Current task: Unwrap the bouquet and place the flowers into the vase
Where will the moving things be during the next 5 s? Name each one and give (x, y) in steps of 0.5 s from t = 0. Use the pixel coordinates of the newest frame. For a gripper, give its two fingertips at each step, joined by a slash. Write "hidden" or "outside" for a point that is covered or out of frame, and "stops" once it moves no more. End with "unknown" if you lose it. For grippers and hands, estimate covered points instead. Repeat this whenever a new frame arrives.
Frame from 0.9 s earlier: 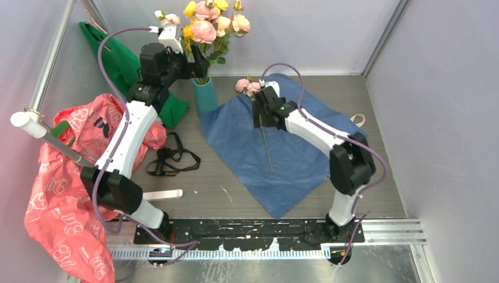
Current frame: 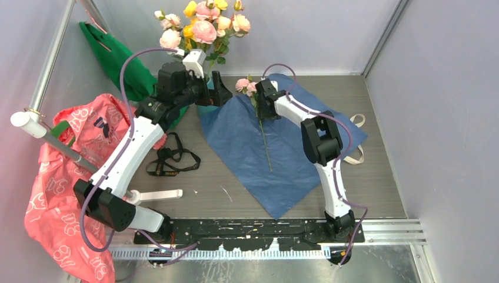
pink rose stem: (257, 119) (257, 119) (257, 118) (257, 109) (257, 102) (265, 103) (269, 99) (268, 88) (212, 58) (185, 31) (185, 29)
robot's left gripper: (211, 92)/(232, 94) (217, 96)/(237, 98) (217, 97)/(237, 100) (228, 102)/(244, 104) (244, 93)/(256, 92) (254, 91)/(263, 92) (275, 104)/(278, 104) (275, 99)/(275, 99) (219, 57)/(220, 57) (183, 27)/(184, 27) (186, 23)/(187, 23)
robot's right gripper: (263, 120)/(273, 119) (256, 118)/(269, 117) (260, 123)/(261, 123) (259, 108)/(259, 108) (262, 108)/(262, 108) (272, 107)/(272, 107) (276, 112)/(276, 112) (272, 111)/(287, 108) (281, 111)/(296, 109) (276, 112)/(290, 110) (273, 114)/(287, 111)

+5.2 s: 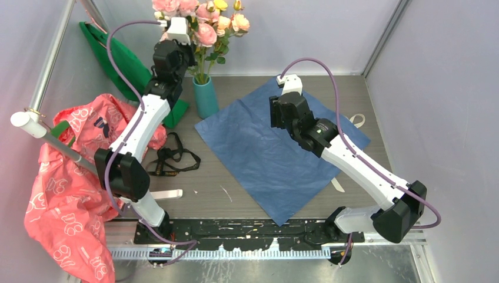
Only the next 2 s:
pink rose stem: (184, 38) (188, 58) stops
robot's left gripper: (191, 44)/(192, 44) (186, 62)/(206, 62) (183, 63)/(208, 65) (218, 117)/(232, 120) (219, 122)/(236, 123)
robot's right gripper: (274, 113)/(288, 111) (274, 113)/(288, 111) (265, 118)/(287, 114) stops

